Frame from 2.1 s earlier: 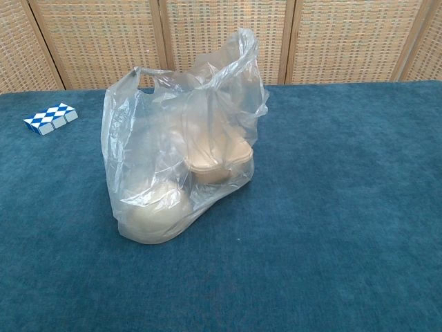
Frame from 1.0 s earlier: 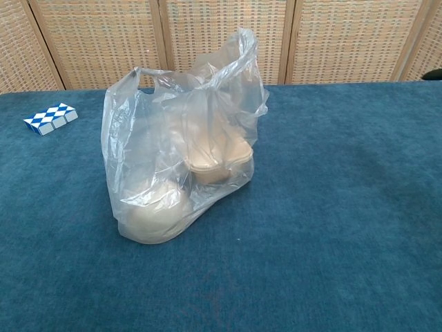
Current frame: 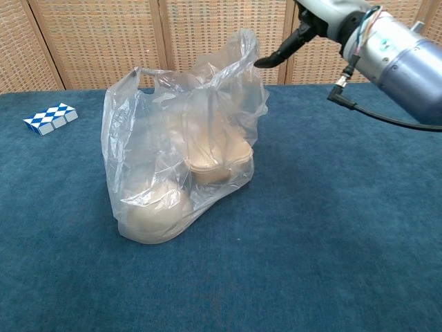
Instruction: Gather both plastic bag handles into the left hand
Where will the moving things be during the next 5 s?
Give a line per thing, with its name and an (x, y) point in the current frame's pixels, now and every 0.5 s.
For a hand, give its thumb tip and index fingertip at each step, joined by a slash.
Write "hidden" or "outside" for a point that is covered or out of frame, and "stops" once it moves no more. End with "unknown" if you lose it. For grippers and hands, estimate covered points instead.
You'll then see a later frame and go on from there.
translucent plastic bag with food containers: (181, 142) (182, 136) (181, 128) (182, 116) (187, 112) (186, 116) (183, 115) (184, 115) stops
left robot hand: outside outside outside outside outside outside outside outside (14, 0)/(70, 25) (60, 8)/(108, 30) (91, 0)/(134, 32)
right robot hand: (256, 64)/(245, 0) (216, 31)/(211, 0) (240, 6)/(230, 0) (268, 3)/(262, 0) (244, 8)/(254, 0) outside outside outside outside outside outside

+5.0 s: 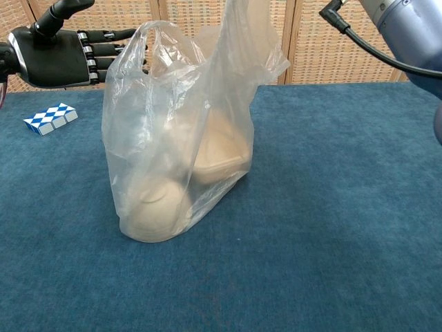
translucent plastic bag with food containers: (186, 118) (187, 118) (179, 117) (175, 115) (174, 116) (174, 115) (177, 115) (178, 114) (178, 114) (181, 116) (180, 109)
left robot hand: (93, 0)/(135, 32) (108, 2)/(162, 26) (50, 14)/(131, 27) (14, 4)/(98, 14) (31, 15)/(99, 40) (8, 10)/(82, 38) (25, 2)/(89, 39) (63, 0)/(118, 37) (95, 0)/(150, 39) (126, 1)/(184, 28) (125, 0)/(189, 0)

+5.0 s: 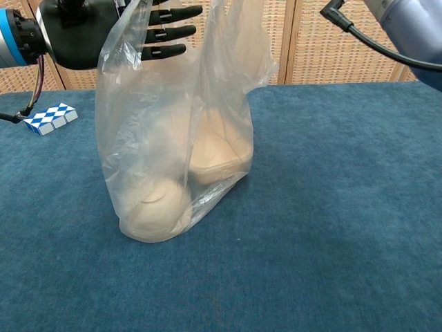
translucent plastic bag with food containers: (180, 109) (182, 111) (191, 120) (201, 122) (205, 121) (208, 118) (213, 114) (214, 109) (212, 104) (205, 100) (197, 96)
left robot hand: (124, 0)/(188, 0) (154, 0)/(213, 0) (195, 1)/(251, 0) (241, 1)/(285, 0) (278, 0)/(304, 0) (282, 0)/(306, 0) (268, 0)/(301, 0) (252, 0)/(285, 0) (238, 0)/(273, 0) (225, 0)/(258, 0) (221, 0)/(252, 0)

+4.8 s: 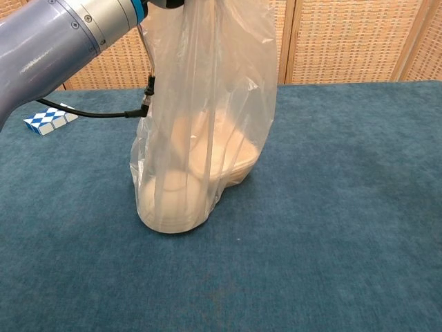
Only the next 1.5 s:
translucent plastic bag with food containers: (202, 99) (191, 93) (179, 80) (162, 64)

